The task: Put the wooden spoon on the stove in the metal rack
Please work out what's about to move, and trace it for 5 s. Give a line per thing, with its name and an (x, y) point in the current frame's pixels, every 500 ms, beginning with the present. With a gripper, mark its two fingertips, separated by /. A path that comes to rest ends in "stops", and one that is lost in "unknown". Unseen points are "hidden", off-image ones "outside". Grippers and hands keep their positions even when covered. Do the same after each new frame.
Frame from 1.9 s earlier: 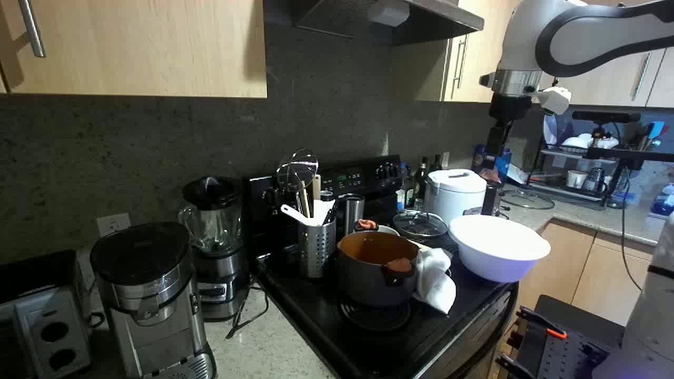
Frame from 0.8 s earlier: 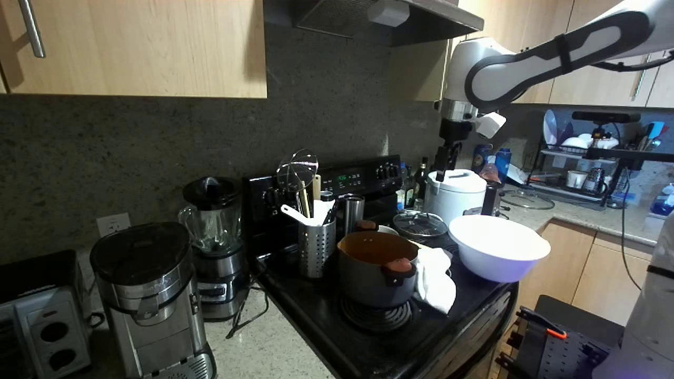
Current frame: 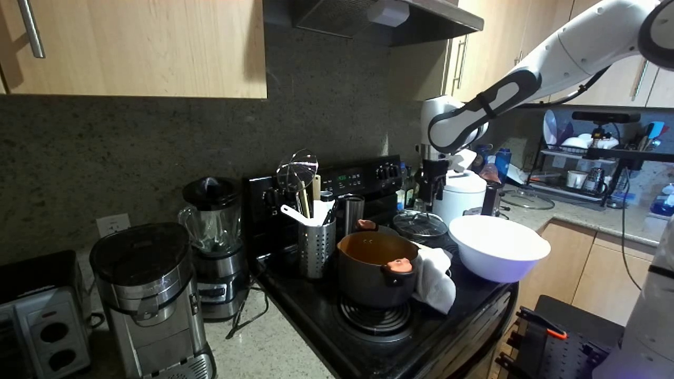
wooden spoon: (399, 239) (399, 239) (399, 239) (399, 239) (399, 239) (399, 239) (399, 239) (399, 239) (399, 239) (401, 235) (405, 224)
gripper: (439, 199)/(431, 210) (439, 212)/(431, 224) (438, 225)/(430, 236) (433, 226)/(424, 235) (430, 226)/(422, 236) (429, 232)/(420, 242) (429, 243)/(420, 253) (425, 247)/(421, 252) (424, 248)/(421, 251) (423, 242)/(420, 245) (428, 227)/(426, 231)

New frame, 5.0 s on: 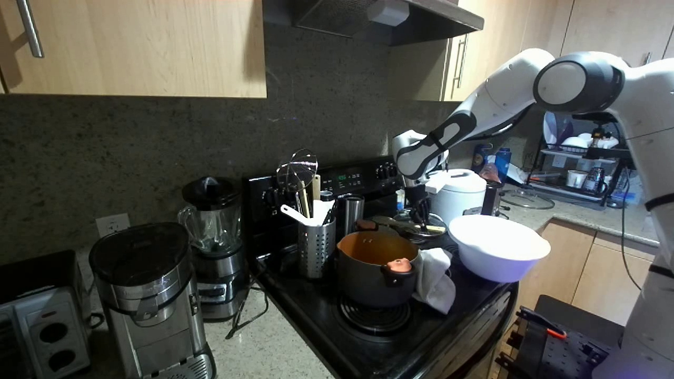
wooden spoon: (405, 224) (409, 211) (413, 194) (416, 179) (416, 166) (405, 158) (389, 161) (380, 163) (378, 162) (360, 137) (338, 145)
gripper: (428, 227)/(426, 231) (434, 212)/(431, 216) (441, 184)/(441, 190) (440, 173)/(442, 179) (444, 152)/(447, 159) (434, 139)/(438, 146) (414, 139)/(419, 147) (404, 142)/(410, 149) (403, 140)/(409, 147) (389, 111)/(394, 119) (363, 114)/(370, 120)

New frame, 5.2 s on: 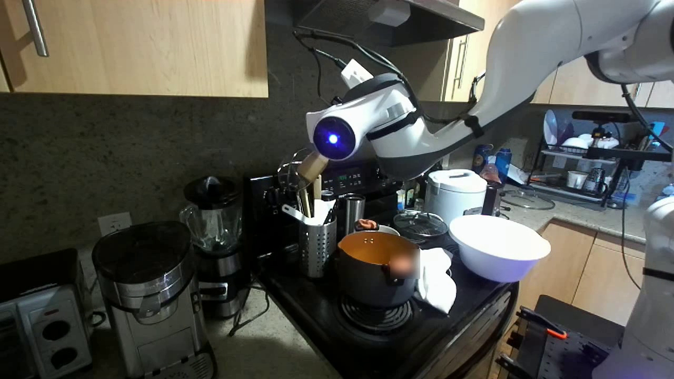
wooden spoon: (330, 148) (324, 159) (323, 169) (325, 178) (325, 185) (325, 185) (323, 181) (316, 175) (312, 171) (309, 168) (315, 170)
gripper: (354, 112)/(361, 118) (344, 123)/(351, 128) (339, 131)/(348, 135) (337, 141)/(346, 144) (335, 148)/(344, 150) (333, 147)/(341, 149) (324, 144)/(333, 145) (316, 141)/(325, 142) (317, 136)/(325, 137) (310, 133)/(318, 134) (316, 128)/(324, 129)

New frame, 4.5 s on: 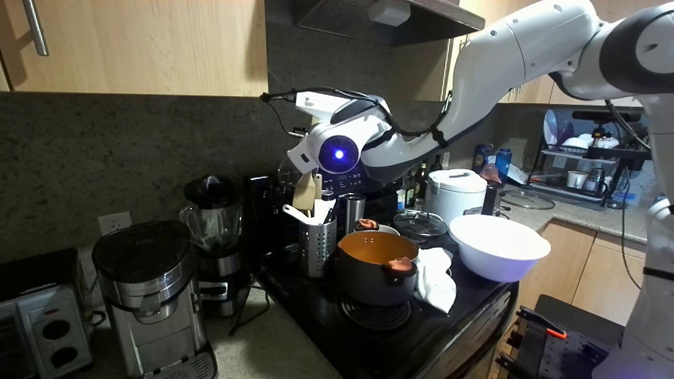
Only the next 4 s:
wooden spoon: (309, 167) (315, 170) (321, 173) (326, 177) (324, 188) (323, 193) stops
gripper: (310, 133)/(318, 134) (315, 128)/(324, 129) (320, 134)/(329, 135) (324, 145)/(333, 145) (322, 148)/(337, 149) (317, 143)/(345, 146) (325, 127)/(353, 132) (338, 133)/(365, 143) (359, 137)/(385, 151)

